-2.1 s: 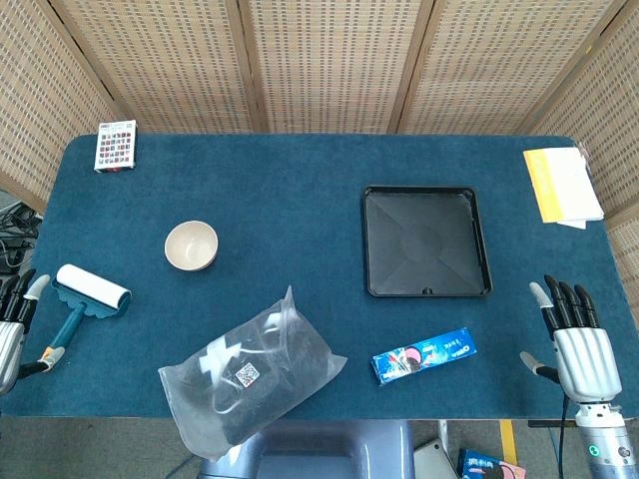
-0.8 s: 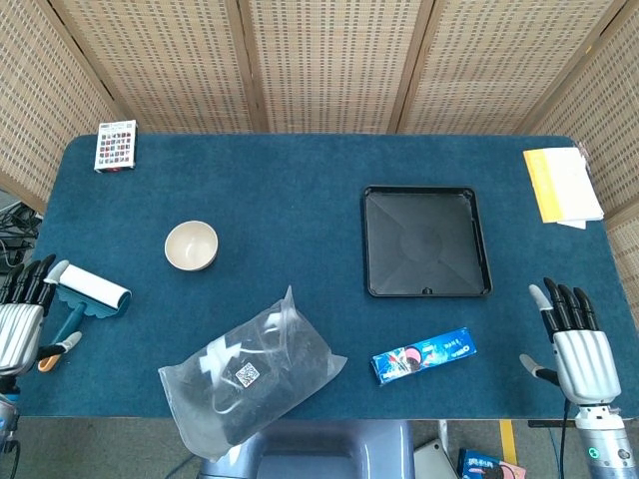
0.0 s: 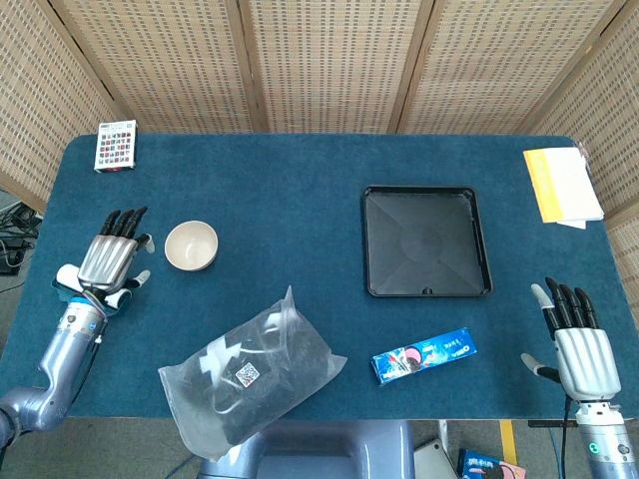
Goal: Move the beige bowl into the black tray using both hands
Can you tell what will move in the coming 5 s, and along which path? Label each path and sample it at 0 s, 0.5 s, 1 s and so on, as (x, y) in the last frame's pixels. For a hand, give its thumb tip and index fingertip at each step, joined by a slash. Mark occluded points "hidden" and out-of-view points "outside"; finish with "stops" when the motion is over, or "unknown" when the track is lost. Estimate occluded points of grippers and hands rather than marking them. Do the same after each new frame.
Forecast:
beige bowl: (191, 245) (191, 245) (192, 245) (198, 243) (217, 229) (274, 221) (310, 227) (317, 234) stops
left robot hand: (148, 272)/(152, 249) (171, 275)/(175, 249) (183, 271)/(188, 249) (186, 269)/(191, 249) (202, 255)/(208, 235) (258, 246)/(265, 227) (293, 251)/(302, 232) (295, 255)/(308, 225) (279, 253)/(301, 199) (171, 273)/(169, 206) (112, 329)/(100, 261)
right robot hand: (523, 356)/(534, 286) (526, 353)/(538, 285) (530, 352)/(544, 283) (531, 351)/(547, 282) (536, 349)/(556, 280) (553, 347)/(579, 278) (568, 349)/(597, 280) (572, 352)/(601, 283) (569, 353)/(596, 284) (554, 356)/(574, 287) (540, 351)/(554, 284)

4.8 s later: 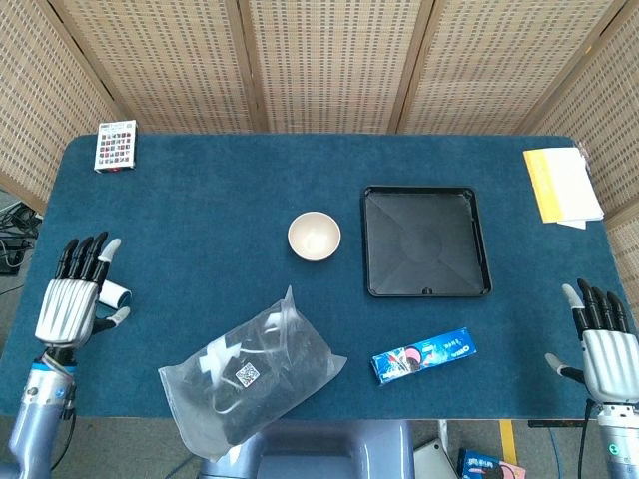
beige bowl: (313, 237) (313, 237) (313, 237) (313, 237) (313, 237) (313, 237) (313, 237) (315, 236) (320, 234) (321, 230) (339, 217)
left robot hand: (128, 310)/(118, 242) (93, 350)/(79, 282) (87, 347)/(69, 277) (89, 345)/(73, 275) (94, 344)/(80, 273) stops
right robot hand: (547, 355)/(565, 286) (532, 345)/(542, 280) (445, 290)/(436, 243) (381, 273)/(370, 238) (350, 266)/(339, 237) (332, 270)/(324, 246) (324, 268)/(318, 244) (322, 264)/(315, 239) (322, 261)/(317, 239) (324, 256)/(319, 237) (345, 244)/(340, 223)

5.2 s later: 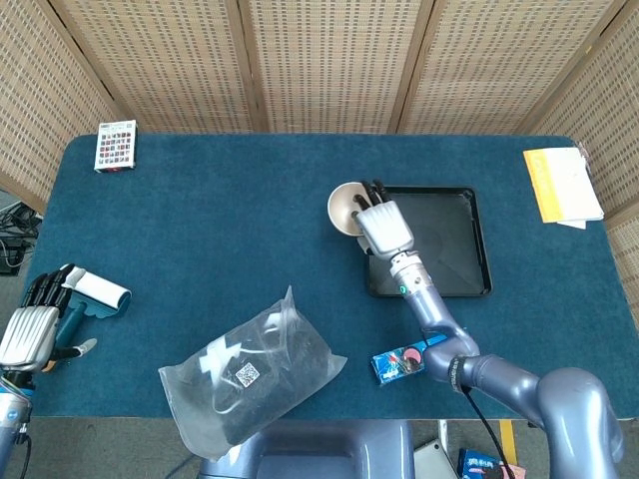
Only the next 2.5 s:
beige bowl: (352, 210) (425, 225) (433, 231) (442, 236) stops
right robot hand: (359, 237)/(354, 216) (426, 253)/(423, 232) (434, 258)/(432, 236) (442, 261)/(440, 237) (445, 267)/(439, 216) (487, 293)/(489, 226)

